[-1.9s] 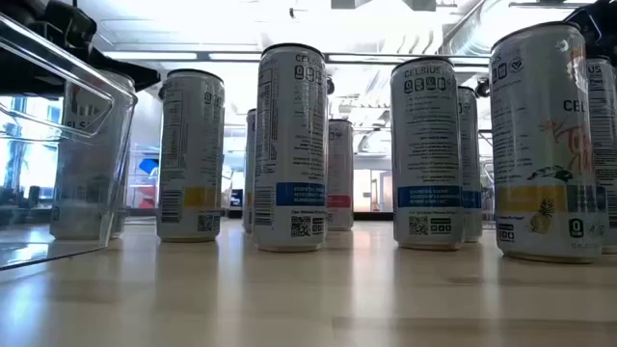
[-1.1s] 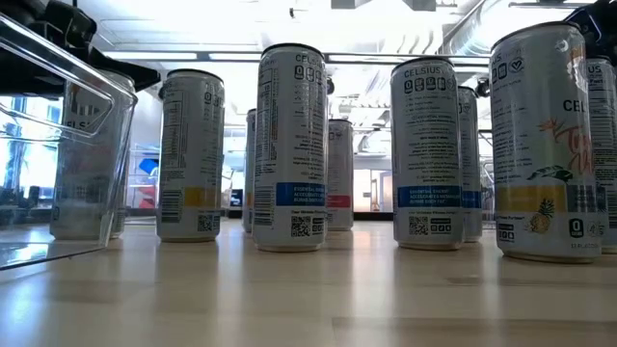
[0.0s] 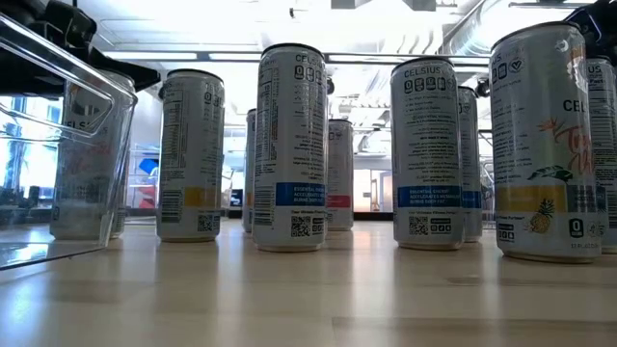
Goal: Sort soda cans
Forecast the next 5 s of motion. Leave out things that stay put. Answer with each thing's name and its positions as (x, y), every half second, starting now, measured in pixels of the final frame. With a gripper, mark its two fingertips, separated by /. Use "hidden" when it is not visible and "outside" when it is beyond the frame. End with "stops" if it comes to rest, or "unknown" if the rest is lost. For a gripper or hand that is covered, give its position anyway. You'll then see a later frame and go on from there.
robot's left gripper: (160, 78)/(158, 77) (160, 78)/(158, 77) (160, 78)/(158, 77) (158, 38)/(156, 35) outside outside outside outside (137, 54)/(135, 39) outside outside
robot's right gripper: (507, 84)/(507, 84) (507, 83)/(507, 84) (507, 84)/(507, 84) (507, 84)/(507, 84) (507, 84)/(507, 84) (500, 75)/(500, 75) outside (406, 6)/(406, 7) (383, 27)/(392, 45) (383, 35)/(391, 51) (383, 36)/(390, 52)

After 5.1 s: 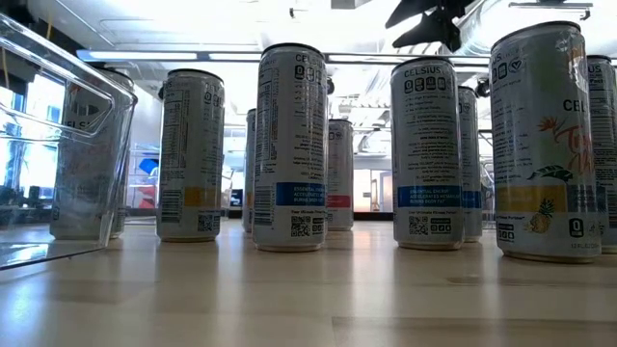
robot's left gripper: outside outside outside outside (5, 14)/outside (108, 26)/(120, 6) (135, 32)/(146, 15) (142, 35)/(153, 20) (159, 31)/(170, 16) (189, 10)/outside (194, 13)/outside
robot's right gripper: (382, 38)/(390, 55) (376, 65)/(385, 78) (362, 56)/(371, 72) (362, 56)/(370, 71) (350, 54)/(358, 71) (325, 67)/(335, 81) (329, 74)/(343, 82) (314, 53)/(331, 67) (321, 76)/(348, 96) (333, 106)/(359, 121) (319, 120)/(345, 138)

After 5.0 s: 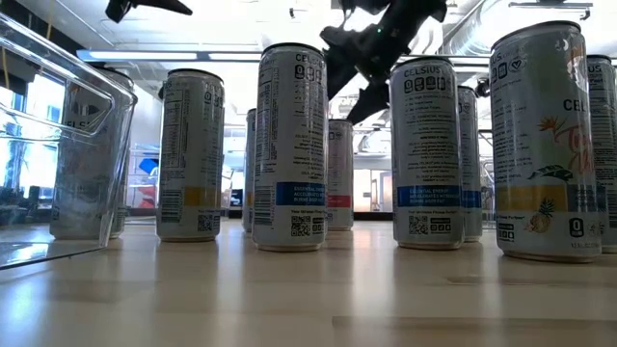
white can with red band: (334, 174) (334, 174) (333, 174) (362, 108) hidden hidden hidden hidden hidden hidden hidden
robot's left gripper: (194, 13)/outside (202, 25)/(212, 10) (204, 24)/(213, 10) (192, 12)/outside (190, 20)/(200, 9) (192, 23)/(202, 13) (191, 27)/(201, 18) (196, 22)/(206, 12) (199, 14)/(208, 5) stops
robot's right gripper: (319, 120)/(345, 138) (319, 148)/(345, 156) (322, 157)/(339, 161) (349, 80)/(364, 90) outside outside outside outside outside outside outside

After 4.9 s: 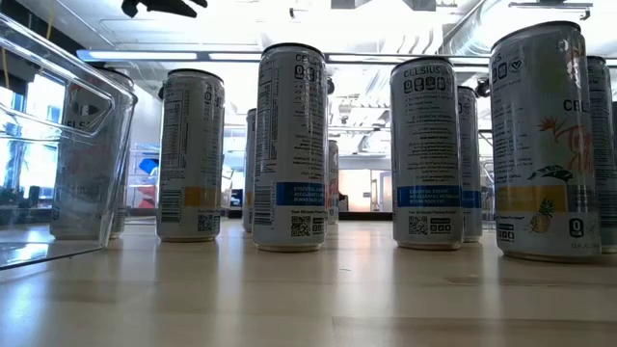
white can with yellow band: (267, 171) (267, 171) (267, 171) (267, 171) (267, 171) (269, 171) (271, 170) (269, 157) (257, 99) (245, 41) (241, 4)
robot's left gripper: (197, 14)/(207, 6) (218, 15)/(225, 4) (231, 42)/(224, 19) (258, 82)/(246, 65) (278, 102)/(264, 89) (276, 123)/(262, 115) (275, 140)/(262, 133) (280, 141)/(271, 137) (260, 100)/(249, 94) (226, 2)/outside outside
robot's right gripper: outside outside outside/(503, 15) outside/(501, 19) outside/(501, 19) outside/(499, 18) outside/(499, 18) outside/(496, 17) outside/(492, 17) (451, 8)/(472, 28) outside/(457, 19)

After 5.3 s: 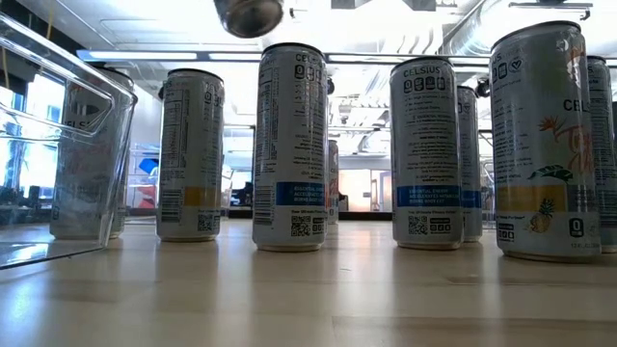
white can with yellow band: (245, 2) (224, 37) (209, 89) (209, 116) (214, 127) stops
robot's left gripper: outside outside (243, 52)/(180, 27) (250, 50)/(176, 8) (252, 53)/(169, 7) outside outside (36, 34)/outside outside outside (22, 39)/outside

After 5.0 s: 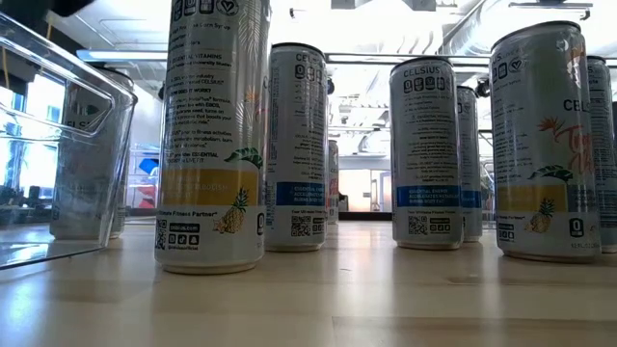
clear plastic bin: (53, 150) (53, 150) (53, 150) (46, 142) (20, 75) (14, 12) hidden (350, 26) (367, 69) (361, 113) (355, 159)
robot's left gripper: (26, 39)/outside outside outside outside outside outside outside outside (318, 69)/(318, 69) (303, 116)/(303, 116) (308, 138)/(308, 138)

